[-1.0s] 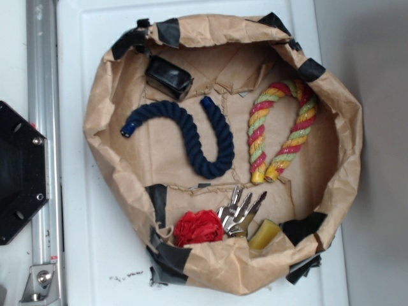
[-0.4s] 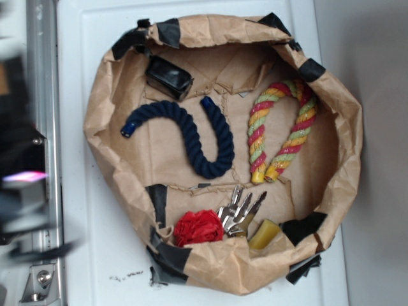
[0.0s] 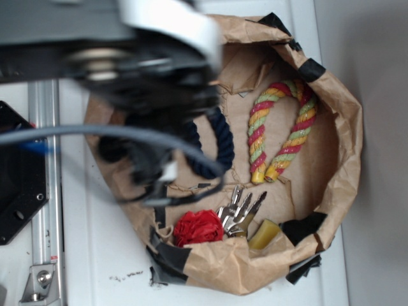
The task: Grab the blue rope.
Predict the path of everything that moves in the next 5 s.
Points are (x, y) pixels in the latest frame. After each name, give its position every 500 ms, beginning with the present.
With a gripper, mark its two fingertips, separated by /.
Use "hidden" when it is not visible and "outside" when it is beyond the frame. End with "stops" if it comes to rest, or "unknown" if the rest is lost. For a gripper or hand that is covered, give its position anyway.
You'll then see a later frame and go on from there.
dark blue rope: (188, 135) (188, 135) (188, 135) hidden hidden (194, 132) stops
black robot gripper: (148, 171)/(166, 108) (161, 166)/(178, 102) (174, 170)/(190, 105) (182, 184)/(202, 118) (186, 178)/(207, 121) (184, 157)/(205, 101) (194, 149)/(211, 97) (213, 153)/(228, 92) (240, 167)/(252, 86) (202, 173)/(220, 97) (200, 186)/(223, 118)

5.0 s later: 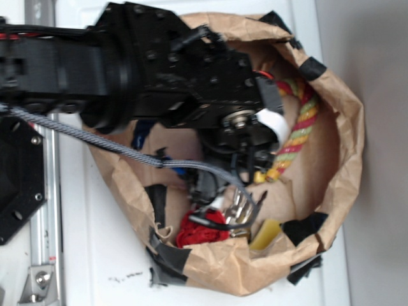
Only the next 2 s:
black robot gripper: (200, 186)/(223, 118) (215, 189)/(238, 123) (189, 190)/(210, 124) (192, 184)/(214, 122) (205, 178)/(223, 128)

